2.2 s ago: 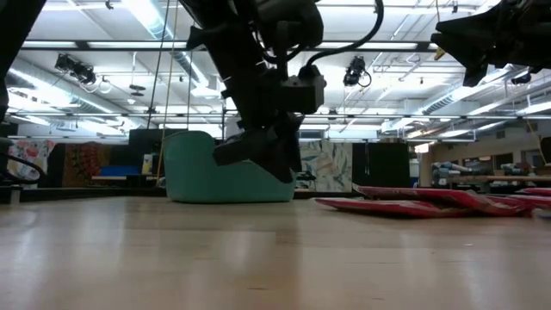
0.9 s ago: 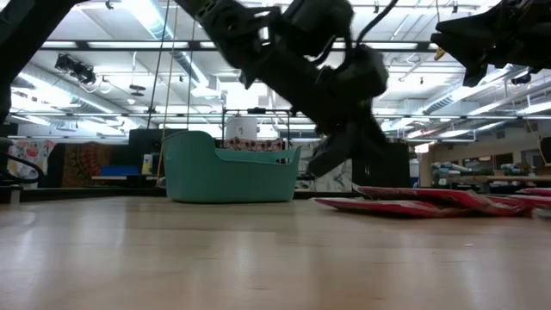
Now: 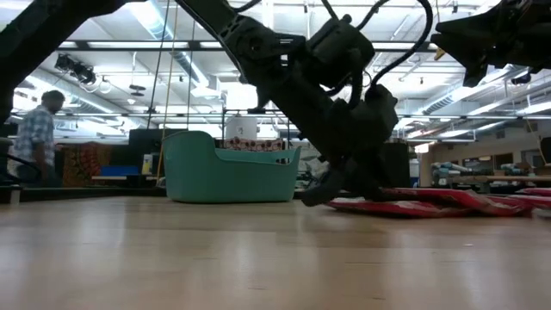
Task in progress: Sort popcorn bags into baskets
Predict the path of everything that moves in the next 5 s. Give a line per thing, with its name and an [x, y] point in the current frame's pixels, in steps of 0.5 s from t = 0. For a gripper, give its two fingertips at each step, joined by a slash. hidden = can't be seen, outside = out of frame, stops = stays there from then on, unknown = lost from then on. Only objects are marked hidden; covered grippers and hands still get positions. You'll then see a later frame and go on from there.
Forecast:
red popcorn bag: [436, 198] [432, 197] [348, 151] [270, 113] [226, 139] hidden hidden hidden hidden hidden hidden
red popcorn bag: [394, 208] [387, 207] [377, 207] [377, 207] [377, 207] [377, 207] [377, 207] [377, 207] [380, 207] [368, 202] [339, 173]
robot's left gripper: [392, 187]/[386, 201] [383, 193]/[383, 194] [319, 135]/[319, 135] [254, 99]/[254, 99] [214, 125]/[214, 125] [223, 117]/[226, 128] [306, 128]/[302, 134] [334, 170]/[323, 182] [349, 198]/[339, 214] [338, 208]/[337, 209] [322, 152]/[322, 152]

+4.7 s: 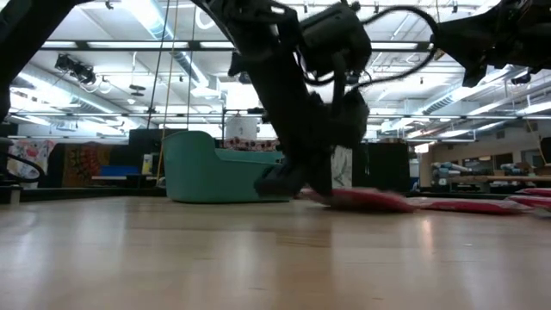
red popcorn bag: [358, 199] [327, 155] [295, 111] [239, 125] [222, 148] [227, 162] stops
robot's left gripper: [330, 195]/[330, 196] [319, 144]/[318, 145] [279, 96]/[279, 96] [214, 106]/[214, 106] [208, 139]/[208, 139] [229, 155]/[232, 160] [274, 141]/[278, 150] [328, 146]/[331, 155] [363, 144]/[366, 154] [392, 143]/[392, 157] [366, 128]/[365, 135]

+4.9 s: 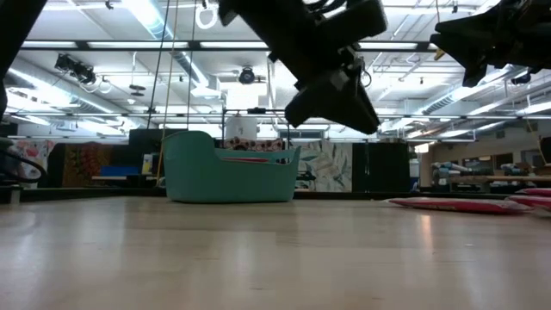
red popcorn bag: [544, 193] [544, 193] [544, 193] [544, 194] [545, 195] [531, 196] [454, 196] [378, 196] [332, 196] stops
red popcorn bag: [542, 204] [542, 204] [542, 204] [543, 205] [543, 206] [527, 207] [446, 208] [365, 209] [316, 209] stops
red popcorn bag: [461, 205] [461, 205] [461, 205] [461, 205] [461, 205] [459, 205] [454, 204] [448, 204] [434, 203] [407, 203] [381, 203]
robot's left gripper: [376, 125]/[375, 133] [298, 101]/[297, 106] [260, 94]/[260, 97] [246, 93]/[245, 97] [245, 97]/[244, 101] [245, 96]/[244, 102] [246, 94]/[244, 99] [244, 98]/[242, 103] [227, 122]/[223, 127] [229, 121]/[225, 126] [258, 140]/[253, 148]
robot's right gripper: [435, 28]/[431, 37] [441, 8]/[435, 21] [407, 50]/[405, 61] [410, 80]/[407, 89] [539, 163]/[536, 165] outside [354, 133]/[351, 136] [397, 164]/[399, 160] [398, 200]/[403, 199] [343, 126]/[345, 131] [385, 84]/[386, 90]

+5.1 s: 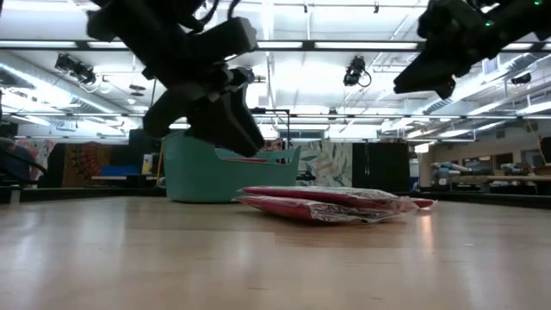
red popcorn bag: [327, 197] [327, 197] [327, 197] [327, 197] [330, 197] [333, 197] [336, 198] [335, 199] [331, 154] [301, 100] [257, 108]
red popcorn bag: [375, 203] [375, 203] [375, 203] [375, 203] [375, 203] [375, 203] [382, 204] [390, 204] stops
robot's left gripper: [264, 145]/[258, 155] [275, 150]/[267, 160] [285, 142]/[278, 152] [310, 119]/[308, 127] [310, 176]/[302, 192] [307, 177]/[297, 196] [299, 183]/[288, 202] [295, 193]/[290, 200] [297, 150]/[297, 151] [276, 89]/[276, 89] [242, 90]/[242, 90]
robot's right gripper: [391, 82]/[392, 89] [415, 71]/[414, 79] [418, 78]/[418, 86] stops

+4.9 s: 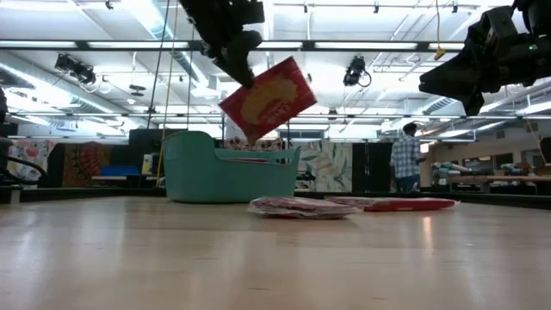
red popcorn bag: [268, 101] [212, 136] [219, 145] [226, 154] [226, 154] hidden [226, 154] stops
red popcorn bag: [305, 208] [305, 208] [305, 208] [305, 208] [305, 208] [309, 200] [301, 127] [251, 118] [234, 133] [231, 145] [233, 149]
robot's left gripper: [252, 88]/[252, 88] [204, 118]/[206, 119] [248, 110]/[251, 113] [273, 143]/[264, 151] [279, 192]/[255, 208] [278, 203]/[271, 208] [279, 132]/[278, 133] [238, 120]/[238, 120] [218, 138]/[219, 139] [218, 127]/[224, 135] [289, 120]/[292, 122]

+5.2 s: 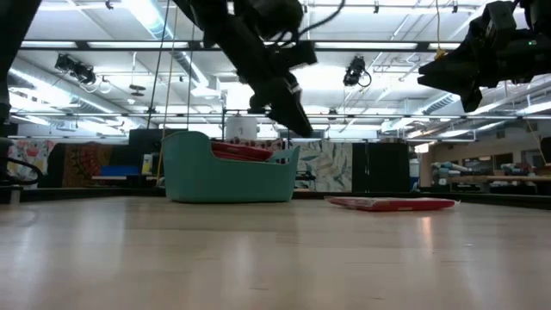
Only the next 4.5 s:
red popcorn bag: [392, 204] [392, 204] [392, 204] [389, 202] [367, 192] [341, 168] [310, 143] [275, 114] [272, 105] [246, 126]
robot's left gripper: [310, 131]/[309, 135] [339, 163]/[339, 170] [363, 187]/[358, 200] [349, 205]/[345, 211] [332, 177]/[332, 178] [317, 132]/[317, 132] [301, 89]/[301, 89] [277, 64]/[277, 64] [269, 67]/[269, 67] [230, 101]/[230, 101]

